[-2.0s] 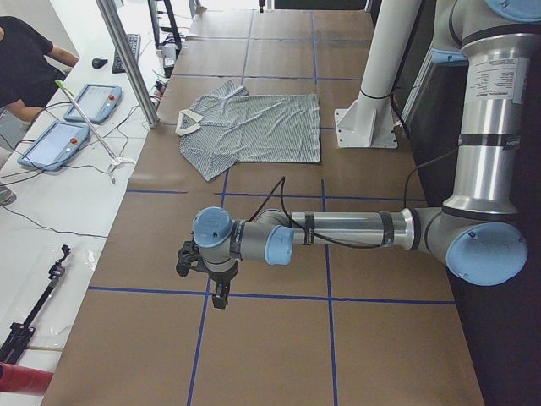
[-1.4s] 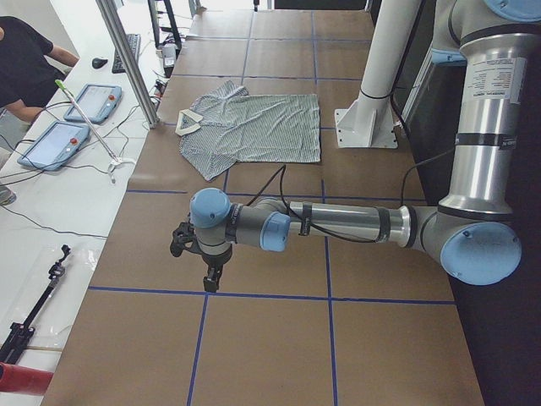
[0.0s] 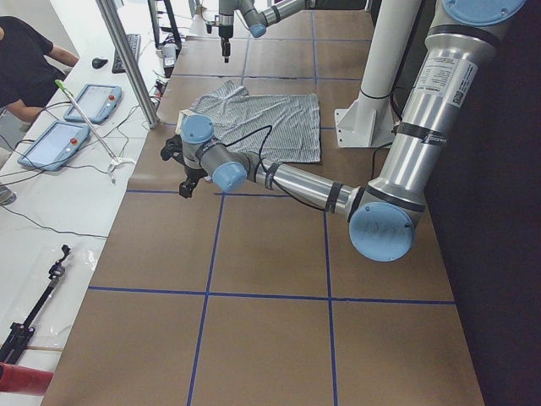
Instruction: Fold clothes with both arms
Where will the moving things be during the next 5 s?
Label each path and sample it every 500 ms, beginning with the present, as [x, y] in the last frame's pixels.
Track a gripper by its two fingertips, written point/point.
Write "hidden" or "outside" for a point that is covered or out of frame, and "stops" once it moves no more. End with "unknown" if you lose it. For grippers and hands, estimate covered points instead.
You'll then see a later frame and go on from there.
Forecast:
robot's left gripper: [189, 196]/[204, 177] [189, 194]/[203, 175] [190, 192]/[203, 173] [191, 192]/[203, 173] [191, 192]/[203, 173] [191, 192]/[203, 172] [191, 192]/[203, 173] [191, 190]/[204, 171] [191, 188]/[203, 169] [187, 187]/[199, 169] [202, 181]/[206, 162]
robot's right gripper: [227, 63]/[225, 57] [227, 81]/[226, 73] [230, 86]/[229, 78] [231, 87]/[230, 79] [230, 86]/[229, 84] [228, 84]/[228, 84] [229, 87]/[229, 86] [216, 101]/[216, 101] [211, 104]/[211, 103] [212, 108]/[212, 99] [222, 95]/[225, 85]

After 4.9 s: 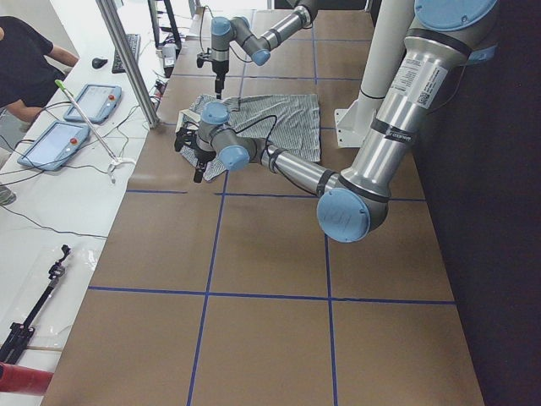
robot's left gripper: [198, 182]/[203, 163] [210, 182]/[210, 166] [212, 186]/[212, 169] [211, 186]/[211, 170] [210, 185]/[210, 172] [209, 178]/[209, 175] [208, 160]/[208, 160] [209, 139]/[209, 139] [212, 129]/[212, 128] [214, 129]/[213, 119] [226, 133]/[225, 117]
robot's right gripper: [220, 99]/[222, 90] [227, 78]/[229, 69] [230, 67]/[231, 59] [230, 66]/[231, 58] [230, 66]/[231, 58] [230, 66]/[232, 58] [231, 67]/[233, 59] [232, 67]/[234, 59] [233, 67]/[234, 59] [233, 69]/[235, 60] [241, 69]/[243, 61]

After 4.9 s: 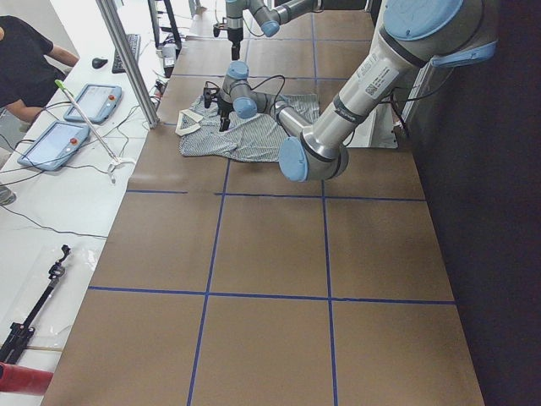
robot's left gripper: [222, 132]/[221, 116] [243, 134]/[243, 118] [251, 136]/[250, 119] [251, 136]/[251, 118] [251, 135]/[251, 118] [251, 135]/[251, 118] [251, 136]/[251, 118] [251, 135]/[251, 117] [251, 135]/[251, 117] [251, 135]/[251, 117] [267, 142]/[265, 125]
robot's right gripper: [237, 68]/[239, 60] [270, 78]/[272, 70] [304, 95]/[306, 85] [315, 98]/[317, 88] [316, 100]/[317, 89] [315, 100]/[316, 90] [313, 100]/[315, 90] [314, 101]/[315, 92] [315, 100]/[316, 95] stops

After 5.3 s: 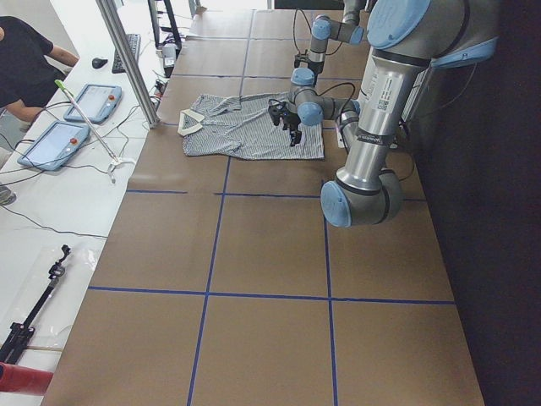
striped polo shirt: [254, 126] [254, 126] [254, 126] [254, 126] [254, 126] [254, 126] [254, 126] [254, 125] [254, 124] [263, 123] [279, 121]
robot's left gripper: [292, 146]/[285, 131] [316, 153]/[307, 139] [324, 161]/[314, 147] [328, 162]/[319, 148] [325, 164]/[317, 151] [324, 163]/[316, 151] [322, 162]/[316, 152] [319, 156]/[319, 156] [318, 150]/[318, 150] [326, 139]/[325, 138] [350, 128]/[350, 128]
robot's right gripper: [311, 96]/[311, 95] [310, 96]/[310, 96] [310, 97]/[310, 96] [310, 97]/[310, 96] [310, 96]/[310, 96] [310, 96]/[310, 96] [310, 96]/[310, 96] [310, 96]/[310, 96] [310, 95]/[310, 94] [319, 87]/[319, 86] [337, 75]/[337, 75]

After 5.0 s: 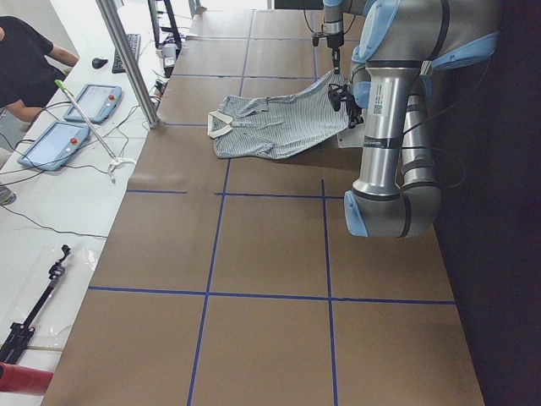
striped polo shirt: [280, 121] [274, 125] [267, 126] [259, 127] [255, 126] [252, 125] [250, 126] stops
robot's left gripper: [351, 128]/[351, 128] [340, 126]/[340, 126] [302, 134]/[302, 133] [275, 133]/[275, 132] [246, 141]/[246, 141] [234, 153]/[234, 153] [229, 157]/[228, 157] [227, 151]/[227, 151] [227, 152]/[226, 147] [229, 154]/[226, 138] [231, 150]/[228, 132]
robot's right gripper: [337, 75]/[337, 75] [324, 77]/[324, 77] [291, 75]/[291, 75] [269, 73]/[269, 73] [246, 82]/[246, 81] [232, 88]/[232, 87] [226, 90]/[226, 90] [225, 90]/[225, 90] [225, 91]/[226, 90] [233, 86]/[237, 82] [257, 82]/[261, 77]

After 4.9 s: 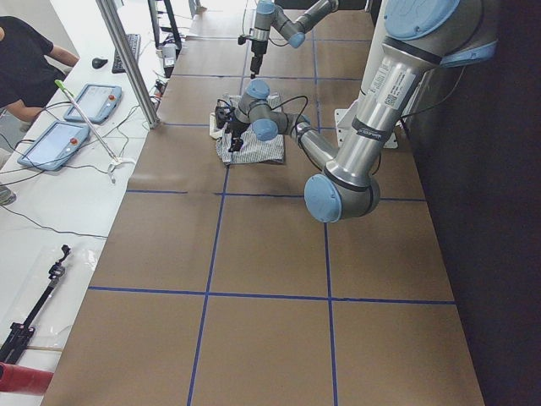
striped polo shirt: [249, 129] [249, 129] [249, 129] [249, 129] [252, 128] [258, 123] [265, 119] [273, 117] [281, 115] [286, 113] [283, 111]
robot's left gripper: [230, 152]/[227, 134] [234, 145]/[231, 128] [234, 145]/[232, 127] [235, 144]/[232, 126] [235, 143]/[232, 125] [235, 139]/[233, 121] [236, 136]/[234, 118] [238, 134]/[236, 116] [251, 134]/[248, 116] [287, 140]/[280, 125] [304, 146]/[295, 133]
robot's right gripper: [253, 80]/[257, 76] [269, 94]/[272, 87] [275, 98]/[277, 91] [277, 100]/[279, 93] [278, 100]/[279, 96] [280, 95]/[280, 95] [296, 86]/[296, 86] [323, 86]/[323, 86] [328, 86]/[330, 82] [310, 81]/[314, 75] [300, 77]/[304, 73]

